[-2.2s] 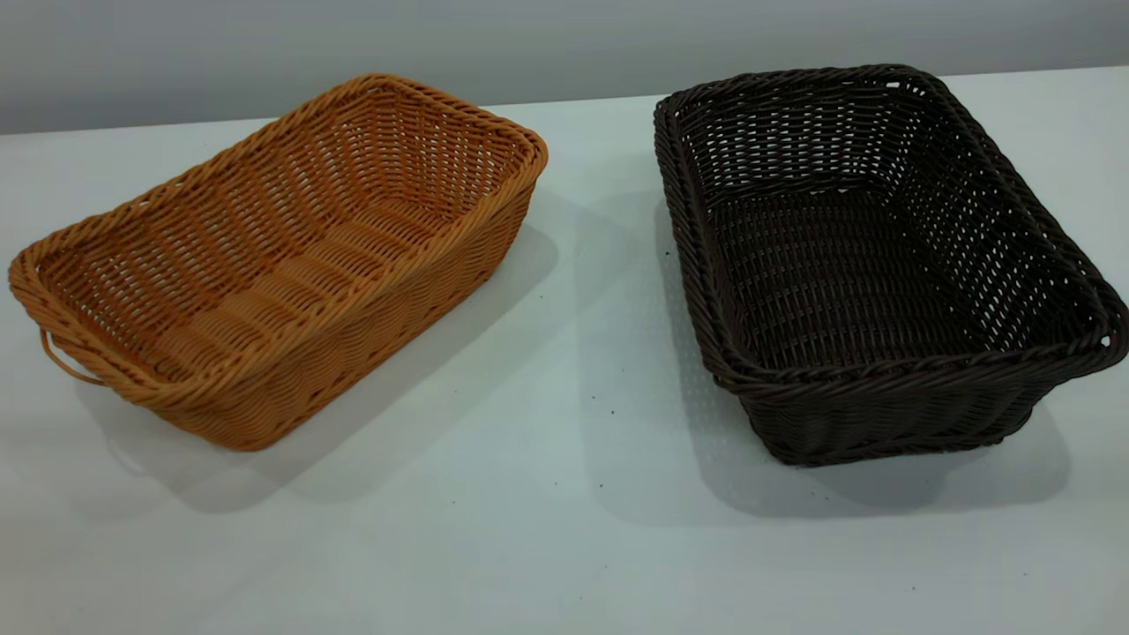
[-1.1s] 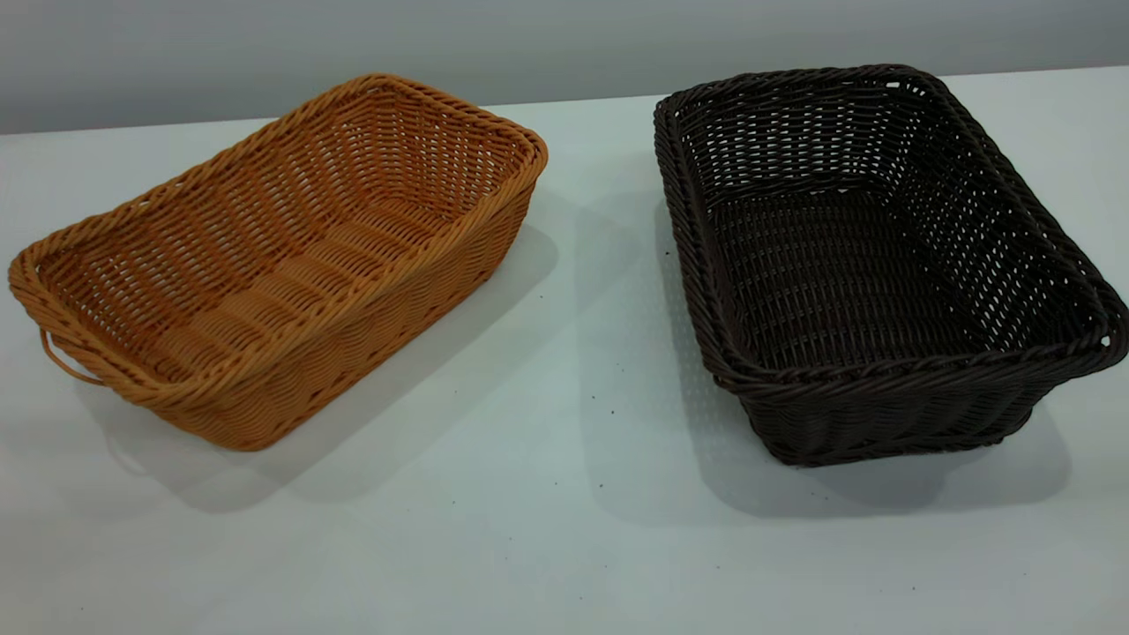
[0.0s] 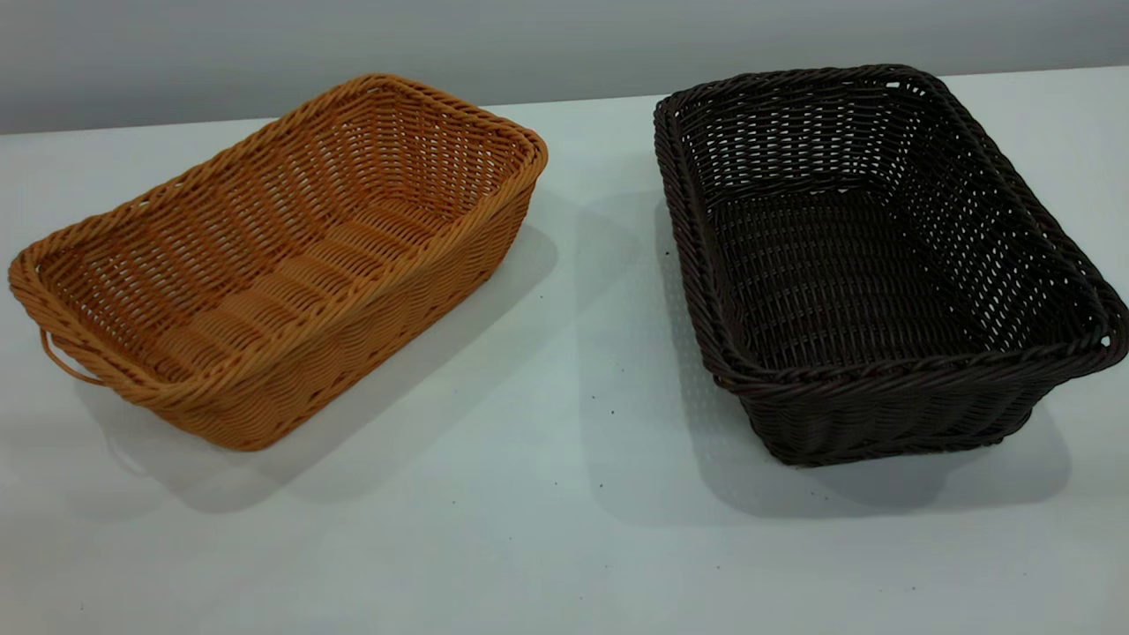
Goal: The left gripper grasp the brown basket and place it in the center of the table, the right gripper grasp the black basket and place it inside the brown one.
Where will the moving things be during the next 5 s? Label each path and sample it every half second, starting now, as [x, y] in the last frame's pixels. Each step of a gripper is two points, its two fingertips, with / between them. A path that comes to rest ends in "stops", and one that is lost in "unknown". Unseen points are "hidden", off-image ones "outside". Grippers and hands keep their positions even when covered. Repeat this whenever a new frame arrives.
left gripper: outside outside outside outside outside outside outside [145, 289]/[126, 277] [176, 286]/[155, 274] stops

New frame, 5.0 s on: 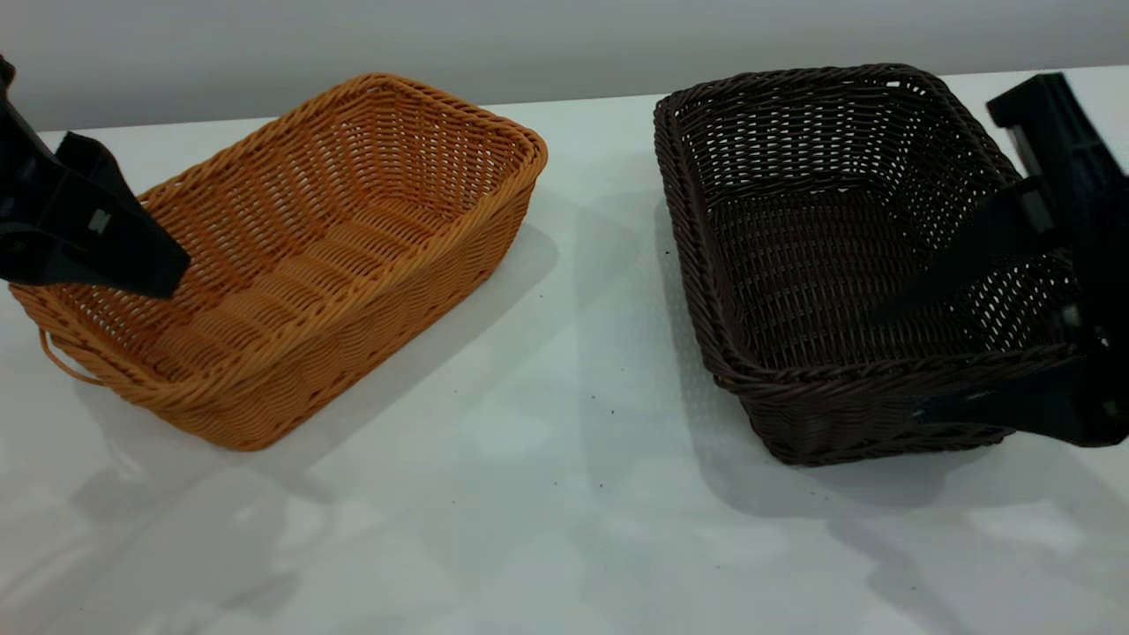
black wicker basket: [875, 265] [875, 265] [875, 265] [873, 259] [870, 259] [868, 256] [864, 250] [851, 251] [828, 256] [811, 204] [795, 132]
left gripper: [182, 280]/[161, 270] [182, 281]/[161, 271] [182, 282]/[161, 272] [183, 286]/[162, 273] [183, 286]/[162, 273] [183, 287]/[162, 275] [183, 292]/[162, 279] [185, 281]/[162, 271] [197, 264]/[168, 259] [263, 278]/[220, 271] [343, 286]/[293, 277]
right gripper: [868, 319]/[914, 416] [854, 325]/[902, 418] [840, 332]/[891, 420] [840, 338]/[887, 427] [822, 351]/[871, 430] [880, 345]/[919, 422] [896, 339]/[921, 424] [884, 343]/[898, 439] [909, 343]/[918, 420] [942, 277]/[956, 333] [939, 199]/[958, 252]

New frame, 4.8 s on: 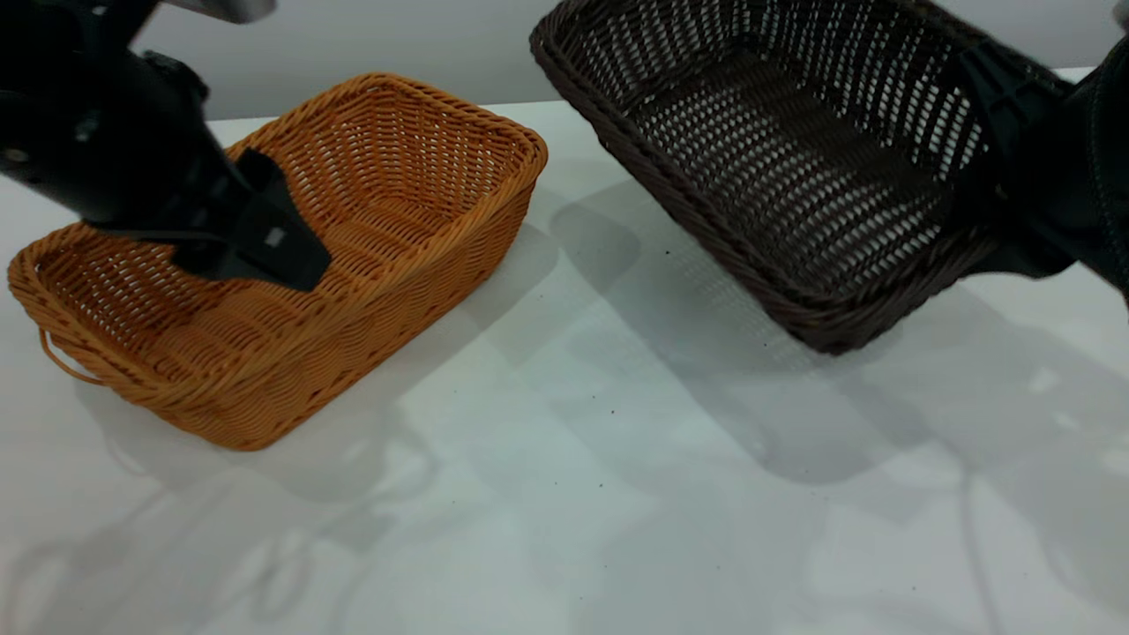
brown wicker basket: [288, 263] [288, 263] [316, 274] [405, 310] [490, 365] [526, 406] [521, 410] stops
black wicker basket: [804, 146] [785, 116] [752, 85] [683, 26] [622, 0] [591, 0] [586, 0] [578, 0] [551, 0] [481, 39] [440, 136]
left gripper: [321, 275]/[273, 266] [368, 297]/[315, 288] [410, 341]/[358, 335] [457, 435]/[402, 439] [493, 535]/[423, 549] [490, 595]/[400, 612] [479, 603]/[393, 617] [486, 567]/[461, 479] [489, 398]/[478, 258] [617, 161]/[573, 18] outside
right gripper: [946, 217]/[963, 270] [932, 179]/[952, 233] [899, 136]/[923, 183] [814, 54]/[845, 78] [762, 18]/[800, 32] [747, 20]/[787, 35] [744, 21]/[785, 37] [741, 21]/[781, 37] [721, 24]/[763, 40] [683, 60]/[728, 78] [694, 147]/[738, 166]

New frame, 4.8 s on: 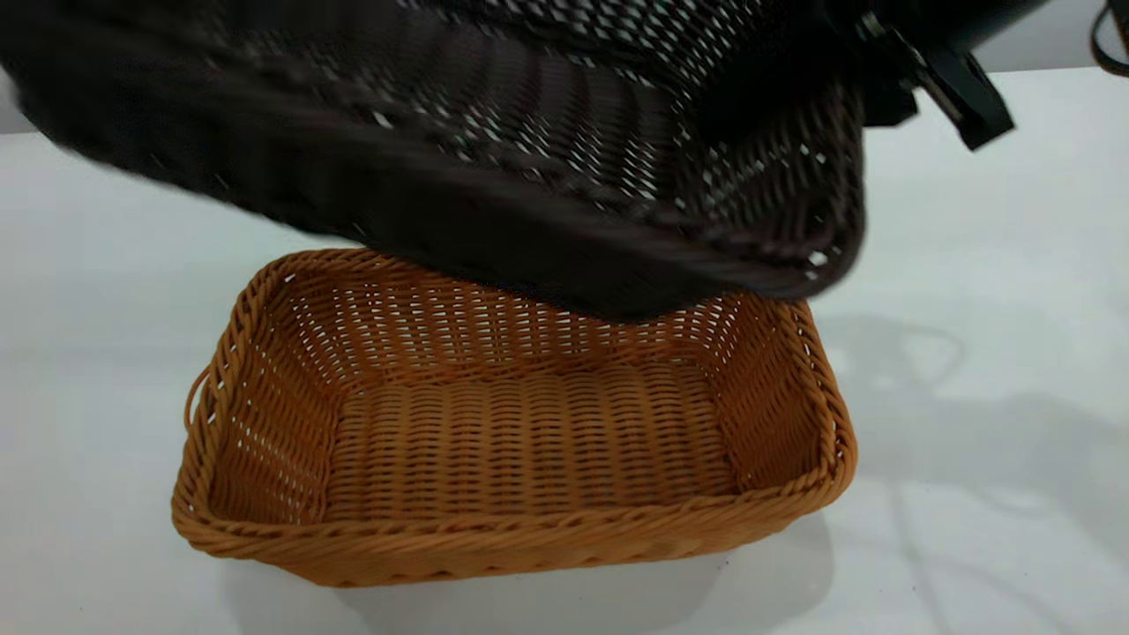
black wicker basket: [450, 116] [421, 176] [392, 236] [416, 287] [441, 339] [450, 336] [456, 337] [467, 338] [479, 323] [487, 315] [499, 328]
right gripper: [700, 129]/[744, 148] [680, 187]/[724, 204] [660, 245]/[704, 259] [679, 284]/[722, 294] [699, 323]/[741, 328] [704, 315]/[747, 322] [708, 311]/[751, 318] [720, 316]/[761, 322] [721, 302]/[762, 308] [720, 292]/[762, 298] [705, 296]/[791, 295]

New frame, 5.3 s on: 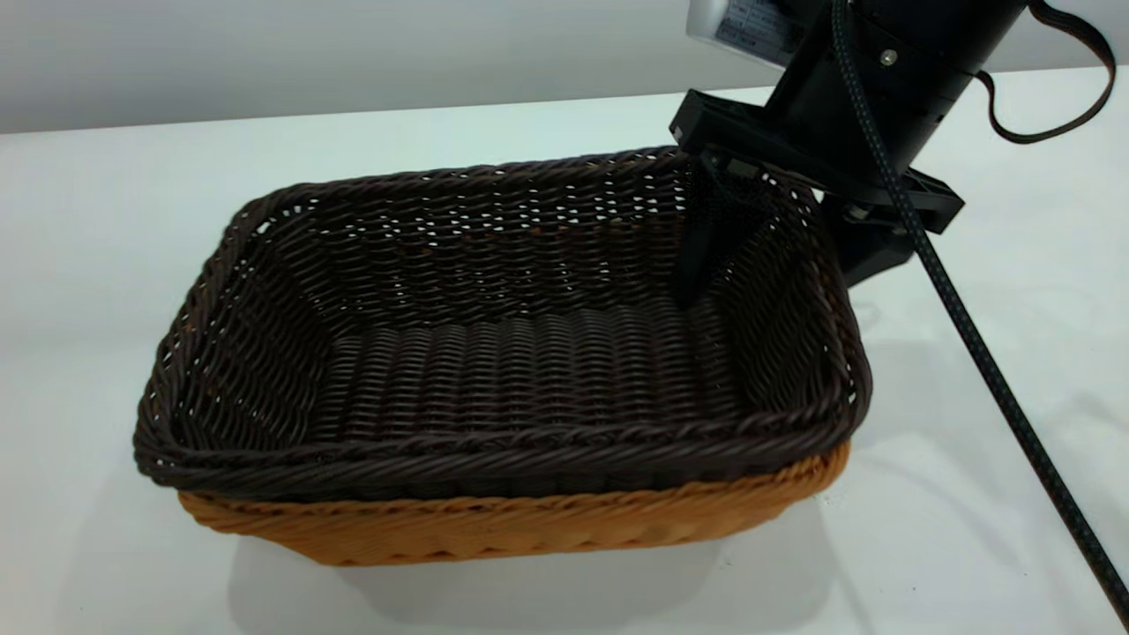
right gripper: [684, 300]/[829, 291] [698, 277]/[831, 274] [712, 253]/[833, 256] [726, 230]/[834, 239] [709, 154]/[812, 167] [697, 104]/[797, 120] outside outside outside outside outside

